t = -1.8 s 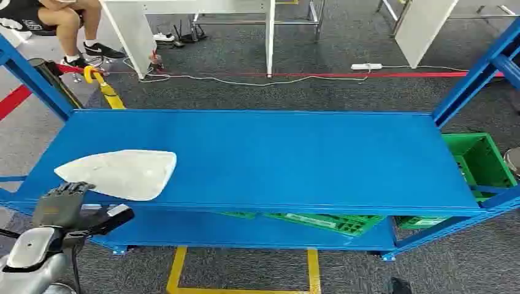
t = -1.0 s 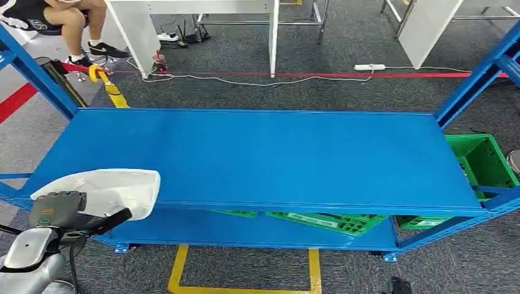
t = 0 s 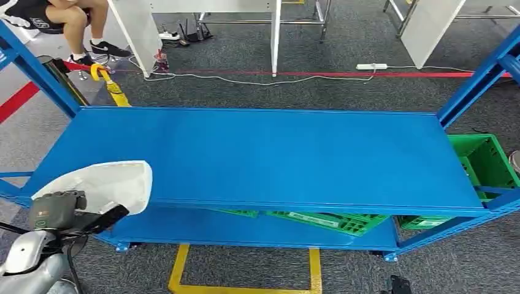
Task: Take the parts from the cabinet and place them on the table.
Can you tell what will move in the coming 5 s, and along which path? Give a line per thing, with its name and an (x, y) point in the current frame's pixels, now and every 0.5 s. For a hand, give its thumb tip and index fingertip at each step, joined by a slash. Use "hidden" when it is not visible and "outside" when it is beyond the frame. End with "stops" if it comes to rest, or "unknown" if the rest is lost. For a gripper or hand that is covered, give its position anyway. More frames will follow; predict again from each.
white curved plastic cover: (98, 188) (94, 185) (90, 182) (89, 183) (93, 177) (100, 170) (113, 163) (105, 171) stops
left robot hand: (93, 209)/(84, 194) (89, 207)/(80, 193) (86, 205)/(76, 192) (84, 205)/(75, 191) (87, 199)/(78, 184) (93, 191)/(85, 176) (105, 182)/(98, 167) (98, 190)/(91, 174) (98, 189)/(91, 173) (94, 188)/(87, 171) (93, 187)/(86, 170)
right robot hand: (385, 291)/(394, 276) (386, 291)/(395, 275) (386, 291)/(396, 275) (386, 291)/(396, 275) (374, 276)/(382, 260) (360, 258)/(365, 241) (348, 242)/(353, 223) (380, 282)/(385, 262) (387, 289)/(394, 271) stops

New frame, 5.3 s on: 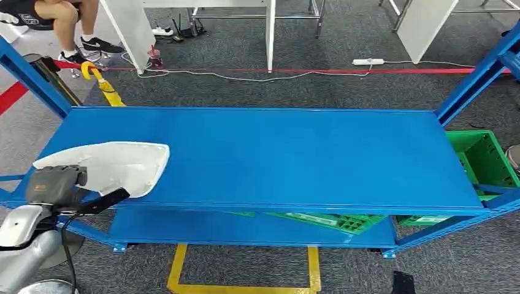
white curved plastic cover: (106, 169) (103, 175) (96, 178) (87, 176) (80, 175) (83, 176) (82, 177) (80, 176) (80, 179) (75, 185) (58, 190)
left robot hand: (92, 187)/(85, 170) (84, 190)/(79, 173) (76, 191)/(71, 174) (68, 190)/(62, 172) (62, 189)/(55, 171) (65, 190)/(59, 172) (62, 191)/(56, 172) (61, 190)/(54, 172) (60, 192)/(54, 174) (54, 198)/(47, 181) (31, 204)/(23, 187)
right robot hand: (390, 291)/(396, 272) (387, 289)/(393, 271) (385, 289)/(391, 271) (384, 290)/(389, 271) (383, 290)/(388, 272) (380, 292)/(385, 274) (382, 292)/(387, 273) (379, 292)/(384, 275) (382, 292)/(387, 274) (377, 291)/(382, 273) (373, 290)/(378, 271)

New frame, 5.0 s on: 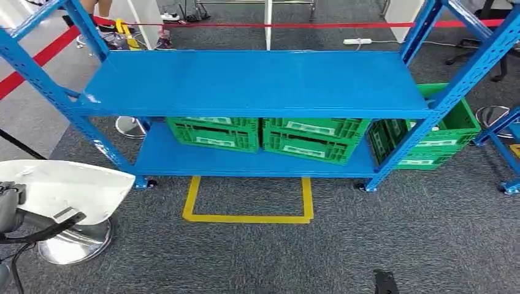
right robot hand: (373, 290)/(378, 271) (368, 292)/(373, 273) (366, 291)/(371, 273) (365, 291)/(369, 272) (363, 291)/(366, 272) stops
human hand: outside outside outside outside outside outside outside outside (42, 132)/(35, 133) (90, 116)/(83, 117) (147, 99)/(141, 98)

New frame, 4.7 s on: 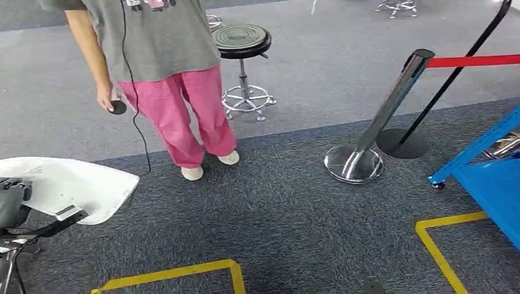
white curved plastic cover: (63, 188) (50, 194) (54, 189) (58, 186) (64, 189) (68, 188) (69, 187) (67, 187) (66, 187) (64, 186) (61, 186)
left robot hand: (36, 200)/(29, 183) (22, 208)/(15, 191) (26, 202)/(19, 185) (30, 198)/(23, 181) (37, 199)/(29, 182) (42, 198)/(36, 181) (44, 197)/(37, 180) (42, 197)/(36, 180) (40, 197)/(34, 180) (39, 197)/(32, 180) (36, 196)/(29, 179)
human hand: (112, 110)/(106, 110) (170, 93)/(164, 91) (220, 90)/(215, 88) (284, 91)/(280, 89) (331, 96)/(328, 93) (393, 110)/(390, 107) outside outside outside outside outside

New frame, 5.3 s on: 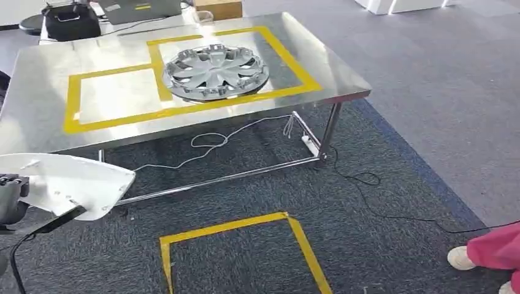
white curved plastic cover: (59, 185) (54, 187) (58, 188) (55, 180) (52, 173) (51, 168) (53, 169) (55, 169) (65, 166) (78, 162) (89, 158)
left robot hand: (33, 196)/(26, 179) (28, 198)/(20, 181) (34, 198)/(28, 181) (31, 192)/(24, 175) (28, 186)/(21, 170) (27, 183)/(20, 167) (29, 183)/(22, 167) (31, 183)/(24, 168) (38, 181)/(22, 160) (48, 178)/(19, 150) (55, 175)/(17, 142)

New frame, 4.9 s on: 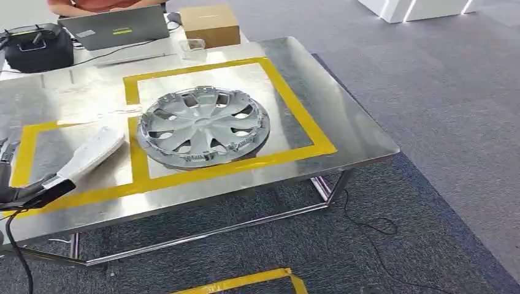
white curved plastic cover: (88, 158) (93, 158) (96, 158) (88, 159) (102, 146) (116, 130) (128, 111) (133, 96) (150, 80) (161, 71) (163, 67)
left robot hand: (55, 175)/(17, 142) (54, 175)/(17, 143) (53, 175)/(16, 144) (50, 176)/(13, 145) (51, 175)/(13, 144) (51, 174)/(13, 143) (53, 173)/(15, 142) (56, 171)/(18, 140) (57, 170)/(19, 138) (58, 168)/(20, 136) (59, 166)/(21, 134)

